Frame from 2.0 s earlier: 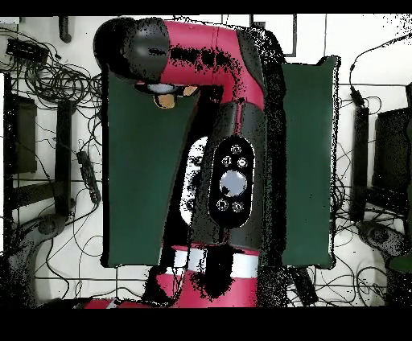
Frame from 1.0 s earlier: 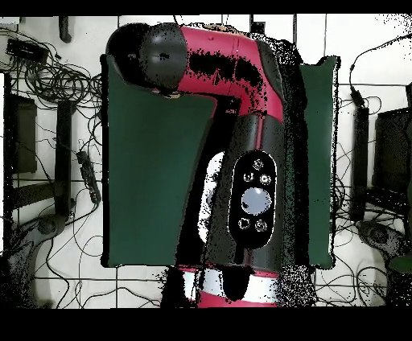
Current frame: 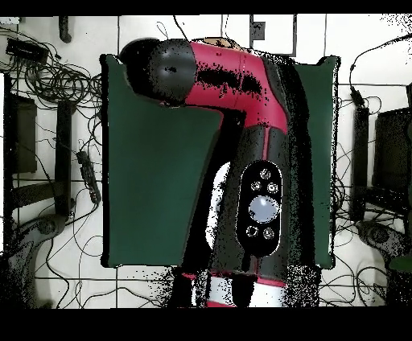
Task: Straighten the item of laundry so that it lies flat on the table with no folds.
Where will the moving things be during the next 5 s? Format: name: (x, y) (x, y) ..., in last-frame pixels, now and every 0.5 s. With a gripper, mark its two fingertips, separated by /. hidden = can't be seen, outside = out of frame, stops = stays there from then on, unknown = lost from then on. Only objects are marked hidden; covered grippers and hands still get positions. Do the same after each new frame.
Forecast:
tan towel: (198, 73) (203, 82) (205, 88) stops
gripper: (190, 66)/(193, 67) (197, 78)/(200, 78) (199, 84)/(201, 84) (192, 80)/(208, 83) (192, 80)/(208, 83) (190, 80)/(207, 83) (192, 76)/(209, 79) (205, 74)/(220, 76) (219, 78)/(233, 81) (227, 82)/(240, 85) (226, 90)/(239, 93)

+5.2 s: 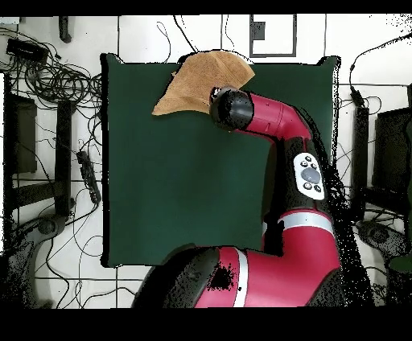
gripper: (224, 92)/(236, 95) (227, 96)/(227, 96) (225, 97)/(229, 98) (220, 99)/(232, 102) (225, 102)/(236, 105) (226, 103)/(237, 107) (227, 109)/(227, 109) (227, 109)/(227, 109) (217, 106)/(228, 109) (217, 104)/(228, 107) (214, 98)/(226, 100)

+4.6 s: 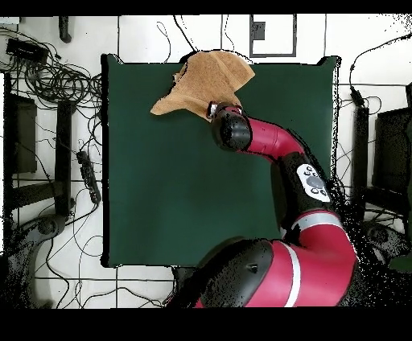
gripper: (216, 101)/(228, 104) (214, 99)/(226, 101) (221, 102)/(221, 102) (219, 102)/(219, 102) (195, 108)/(208, 108) (195, 122)/(209, 122) (194, 132)/(206, 131) (188, 138)/(200, 136) (204, 140)/(217, 139) (213, 134)/(227, 133) (214, 124)/(228, 124)

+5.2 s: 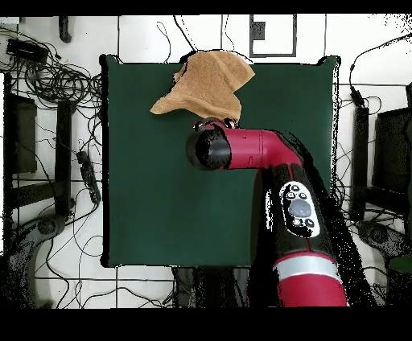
gripper: (212, 122)/(226, 122) (208, 126)/(221, 125) (203, 129)/(215, 128) (207, 127)/(219, 126) (214, 117)/(227, 116) (224, 111)/(237, 112) (225, 115)/(236, 116) (224, 114)/(236, 114) (227, 114)/(227, 114) (225, 116)/(225, 116) (208, 132)/(208, 132)

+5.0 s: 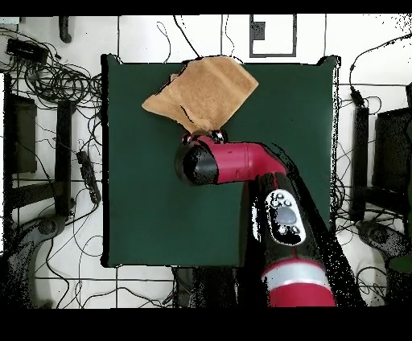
tan towel: (203, 95) (206, 114) (211, 120) (214, 123) (219, 125) (228, 129) (232, 130) stops
gripper: (208, 133)/(208, 133) (214, 144)/(214, 144) (234, 154)/(234, 154) (237, 162)/(237, 162) (252, 158)/(252, 158) (276, 152)/(276, 152) (274, 147)/(286, 150) (262, 152)/(275, 154) (234, 153)/(248, 154) (194, 151)/(207, 152) (195, 146)/(207, 148)

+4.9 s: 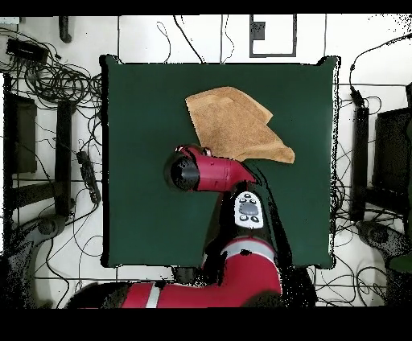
gripper: (193, 147)/(205, 148) (198, 143)/(210, 144) (198, 142)/(210, 144) (202, 146)/(215, 149) (219, 150)/(234, 154) (223, 158)/(236, 163) (210, 166)/(222, 170) (199, 173)/(211, 176) (195, 178)/(206, 181) (195, 177)/(207, 180) (196, 174)/(207, 177)

